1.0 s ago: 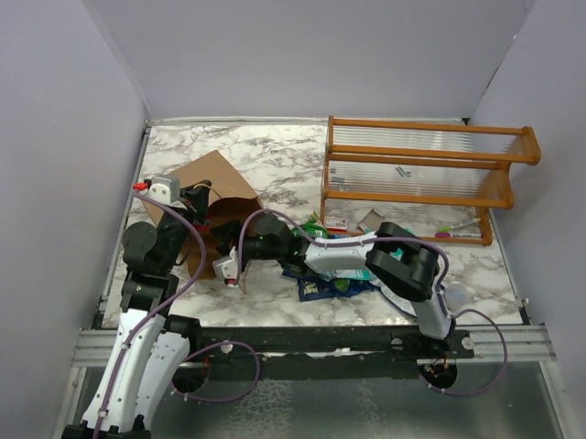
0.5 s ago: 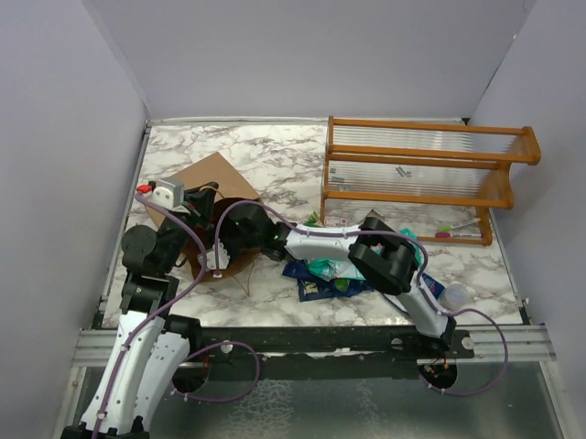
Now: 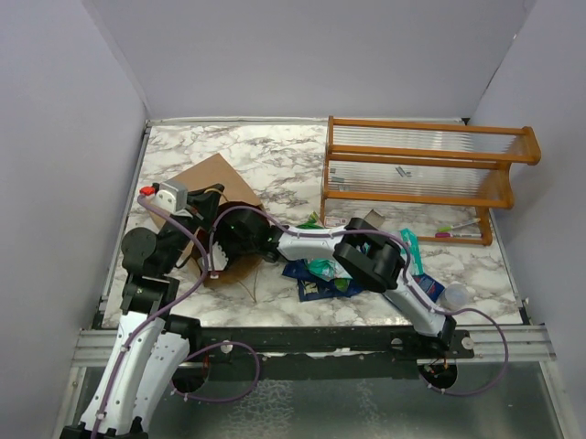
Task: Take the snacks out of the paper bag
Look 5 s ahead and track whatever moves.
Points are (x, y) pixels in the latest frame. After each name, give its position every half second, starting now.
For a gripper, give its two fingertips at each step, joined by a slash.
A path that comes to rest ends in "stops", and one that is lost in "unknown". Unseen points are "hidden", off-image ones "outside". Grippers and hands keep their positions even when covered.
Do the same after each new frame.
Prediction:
brown paper bag: (207, 218) (206, 218) (206, 217) (208, 219) (209, 219) (210, 218) (210, 213) (215, 209) (233, 212) (228, 212) (210, 210)
red snack packet: hidden hidden hidden hidden hidden (243, 233) (283, 232) (318, 216) (321, 220) (315, 232) (310, 247)
robot's left gripper: (223, 184)/(223, 184) (231, 186)/(231, 186) (233, 186)/(233, 186) (229, 185)/(229, 185) (222, 183)/(222, 183) (218, 181)/(218, 181) (214, 179)/(214, 179) (206, 132)/(206, 132) (182, 156)/(182, 156) (151, 164)/(151, 164) (132, 170)/(143, 165)
robot's right gripper: (214, 246)/(207, 233) (211, 239)/(205, 226) (203, 231)/(197, 220) (209, 219)/(209, 219) (218, 212)/(218, 212) (246, 233)/(246, 233) (294, 238)/(294, 238) (332, 215)/(332, 215) (335, 218)/(335, 218) (316, 237)/(316, 237) (314, 248)/(314, 248)

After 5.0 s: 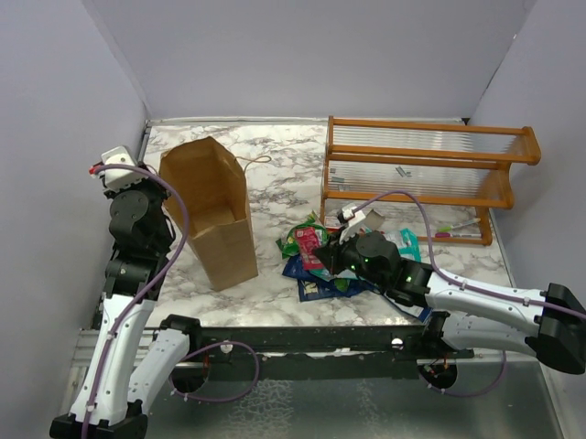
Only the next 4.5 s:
brown paper bag: (210, 210) (231, 206) (254, 203) (263, 204) (268, 209) (269, 212) (265, 211) (243, 206) (211, 211) (199, 213)
red snack packet: (310, 247) (325, 249) (327, 249) (328, 251) (329, 251) (328, 251) (330, 249) stops
robot's left gripper: (133, 170)/(142, 165) (124, 158)/(166, 146) (128, 155)/(171, 146) (205, 132)/(236, 132) (288, 140)/(316, 148) (305, 144)/(319, 147) (300, 137)/(300, 137) (221, 149)/(221, 149) (158, 190)/(158, 190) (137, 206)/(149, 197)
robot's right gripper: (313, 248)/(313, 248) (329, 248)/(333, 247) (327, 246)/(349, 237) (317, 237)/(341, 226) (320, 237)/(344, 225) (322, 235)/(346, 224) (329, 229)/(355, 218) (349, 212)/(378, 203) (348, 203)/(378, 193) (344, 200)/(377, 188)

